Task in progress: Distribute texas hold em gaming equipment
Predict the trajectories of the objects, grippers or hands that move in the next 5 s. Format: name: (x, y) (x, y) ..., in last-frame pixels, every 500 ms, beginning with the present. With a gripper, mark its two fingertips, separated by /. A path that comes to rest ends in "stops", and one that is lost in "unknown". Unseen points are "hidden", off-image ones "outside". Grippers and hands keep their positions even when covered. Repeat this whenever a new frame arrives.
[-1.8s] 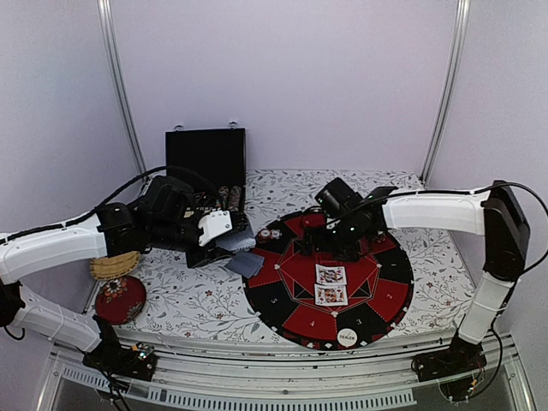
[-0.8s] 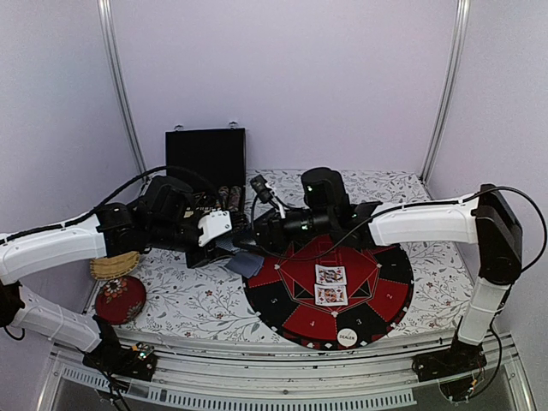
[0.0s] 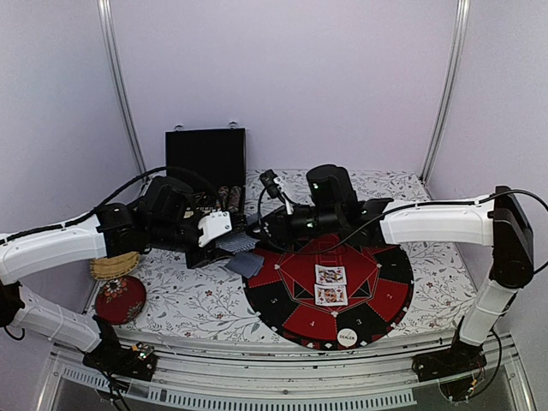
red ace playing card: (241, 233) (266, 222) (331, 201) (347, 240) (340, 254) (336, 254) (334, 255) (331, 256) stops
robot's right gripper: (247, 232)/(253, 227) (262, 224)/(262, 223) (326, 200)/(326, 200) (362, 245)/(362, 245) (334, 257)/(334, 257) (330, 256)/(330, 256) (329, 256)/(329, 256) (326, 257)/(326, 257) (317, 257)/(329, 258) (299, 243)/(331, 244) (263, 224)/(275, 211)

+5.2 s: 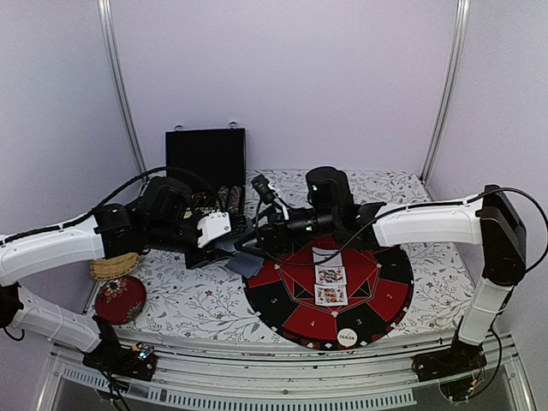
blue-backed playing card: (238, 235) (242, 232) (255, 225) (275, 223) (301, 229) (322, 234) (322, 236) stops
robot's right gripper: (236, 245)/(245, 227) (240, 231)/(248, 223) (251, 227)/(253, 226) (276, 208)/(276, 208) (330, 194)/(330, 194) (321, 232)/(321, 232) (325, 237)/(325, 237) (324, 236)/(328, 238) (331, 231)/(340, 233) (332, 204)/(336, 204) (337, 212)/(338, 212)

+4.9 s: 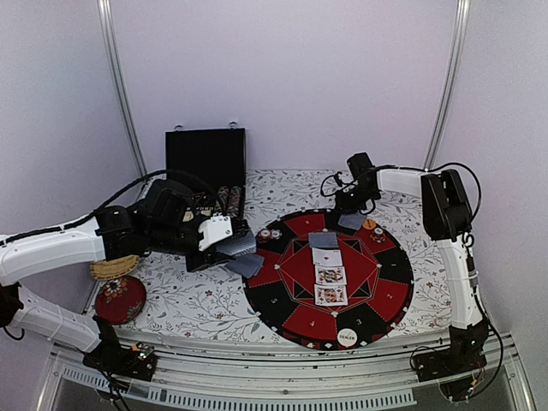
blue-backed playing card: (236, 240) (236, 240) (236, 240) (236, 240) (236, 240) (236, 240) (241, 235) (249, 231) (261, 219) (279, 193) (316, 194)
robot's right gripper: (336, 212)/(337, 212) (340, 213)/(341, 213) (346, 216)/(347, 216) (281, 194)/(292, 178) (246, 225)/(255, 208) (235, 239)/(244, 225) (245, 230)/(250, 223) (251, 229)/(255, 224) (260, 227)/(260, 226) (268, 217)/(268, 217) (336, 164)/(336, 164)

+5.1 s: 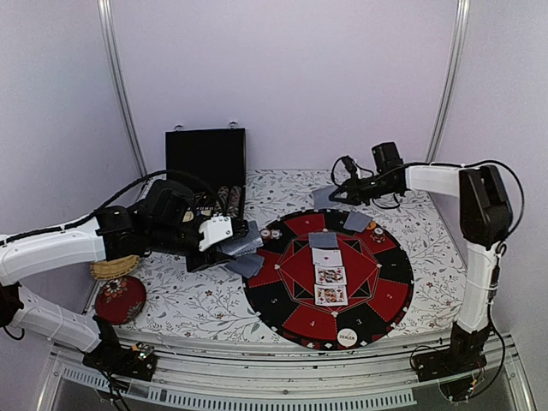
deck of blue-backed cards: (237, 242) (237, 242) (237, 242) (237, 242) (237, 242) (244, 250) (252, 262) (265, 285) (277, 305) (280, 311) (279, 315)
blue-backed playing card: (328, 197) (317, 220) (317, 222) stops
robot's left gripper: (233, 242)/(236, 259) (233, 242)/(236, 260) (233, 242)/(236, 260) (233, 242)/(236, 260) (233, 242)/(236, 260) (233, 242)/(236, 260) (245, 273)/(248, 289) (242, 324)/(247, 337) (269, 313)/(276, 326) (267, 311)/(278, 332) (266, 284)/(279, 316)
robot's right gripper: (330, 198)/(330, 198) (320, 220)/(320, 220) (320, 223)/(320, 223) (325, 223)/(325, 223) (326, 220)/(329, 222) (329, 210)/(337, 213) (333, 183)/(343, 182) (324, 205)/(335, 202) (326, 215)/(336, 212) (326, 215)/(337, 211) (330, 204)/(353, 197)

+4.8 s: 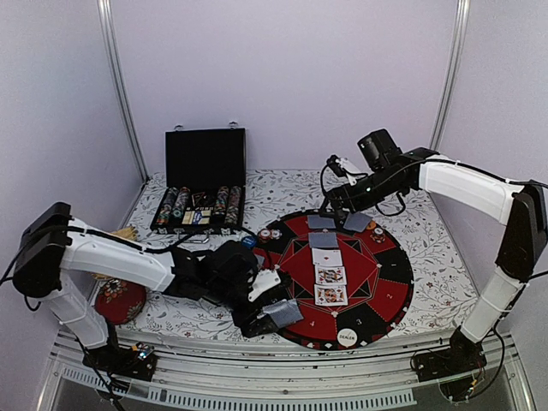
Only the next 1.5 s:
robot's left gripper: (266, 301)/(278, 330) (171, 173)/(202, 185) (117, 225)/(147, 225) (126, 215)/(155, 217)
robot's right gripper: (321, 213)/(344, 205) (412, 174)/(437, 175) (420, 220)/(448, 219) (410, 214)/(437, 209)

